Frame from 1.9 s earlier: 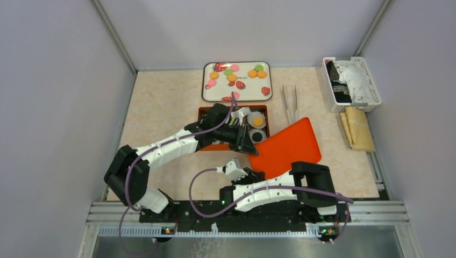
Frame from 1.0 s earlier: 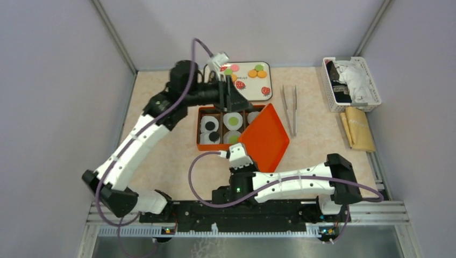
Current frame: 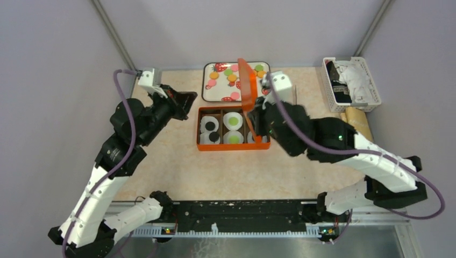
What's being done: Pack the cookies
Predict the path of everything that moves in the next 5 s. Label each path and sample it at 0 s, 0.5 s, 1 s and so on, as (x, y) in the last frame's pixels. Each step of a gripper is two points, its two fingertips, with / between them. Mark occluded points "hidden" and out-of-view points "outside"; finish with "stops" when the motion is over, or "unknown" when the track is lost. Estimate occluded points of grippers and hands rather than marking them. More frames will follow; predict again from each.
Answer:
orange box lid: (249, 98) (234, 96) (219, 93) (211, 96) (214, 112) (218, 122) (226, 122) (234, 122) (239, 121) (242, 122) (242, 124)
orange cookie box: (233, 128) (233, 128) (233, 128) (233, 128) (233, 128) (235, 128) (240, 128) (245, 128) stops
robot's left gripper: (196, 92)/(196, 92) (201, 93)/(201, 93) (192, 89)/(192, 89) (191, 86)/(191, 86) (195, 96)/(195, 96) (199, 101)/(199, 101) (204, 107)/(204, 107) (216, 114)/(216, 114) (229, 135)/(229, 135) (235, 138)/(235, 138) (239, 138)/(239, 138)
robot's right gripper: (250, 112)/(253, 111) (245, 101)/(247, 101) (231, 99)/(233, 99) (222, 88)/(223, 88) (230, 102)/(230, 103) (244, 116)/(244, 117) (253, 119)/(254, 120) (261, 119)/(261, 120) (265, 121)/(265, 121) (272, 122)/(275, 125) (278, 117)/(285, 121)

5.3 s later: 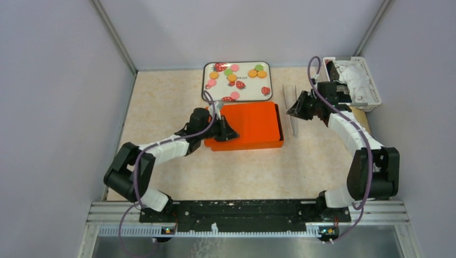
orange box lid: (242, 124) (242, 124) (242, 124) (238, 126) (232, 128) (235, 128) (240, 128) (243, 128) stops
orange cookie box: (247, 128) (247, 128) (247, 128) (240, 129) (233, 130) (235, 131) (241, 131) (244, 131) stops
robot's left gripper: (239, 135)/(239, 135) (205, 123)/(205, 123) (199, 135)/(199, 135) (202, 133)/(202, 133) (194, 135)/(194, 135) (198, 135)/(198, 135) (205, 138)/(205, 138) (209, 137)/(209, 137) stops
robot's right gripper: (288, 113)/(291, 114) (292, 116)/(292, 116) (284, 121)/(284, 121) (274, 125)/(274, 125) (268, 126)/(268, 126) (271, 124)/(271, 124) (274, 118)/(274, 118) (267, 128)/(267, 128) (270, 126)/(270, 126) (295, 112)/(295, 112) (288, 127)/(288, 127)

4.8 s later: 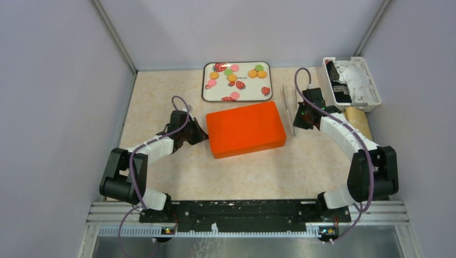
orange box lid: (246, 128) (244, 128) (241, 128) (236, 129) (233, 130) (237, 131) (242, 130) stops
orange cookie box: (247, 131) (244, 131) (242, 131) (237, 132) (234, 133) (237, 134) (243, 133) stops
robot's left gripper: (209, 137)/(209, 137) (208, 137)/(208, 137) (208, 138)/(208, 138) (201, 138)/(201, 138) (196, 142)/(196, 142) (199, 142)/(199, 142) (205, 141)/(205, 141) (205, 141)/(205, 141) (205, 141)/(205, 141) (207, 140)/(207, 140) (196, 130)/(196, 130)
robot's right gripper: (295, 125)/(296, 125) (282, 133)/(282, 133) (281, 131)/(282, 131) (273, 133)/(273, 133) (268, 136)/(268, 136) (274, 137)/(275, 137) (288, 126)/(288, 126) (295, 118)/(295, 118) (279, 122)/(280, 122) (279, 134)/(279, 134) (276, 113)/(289, 113)

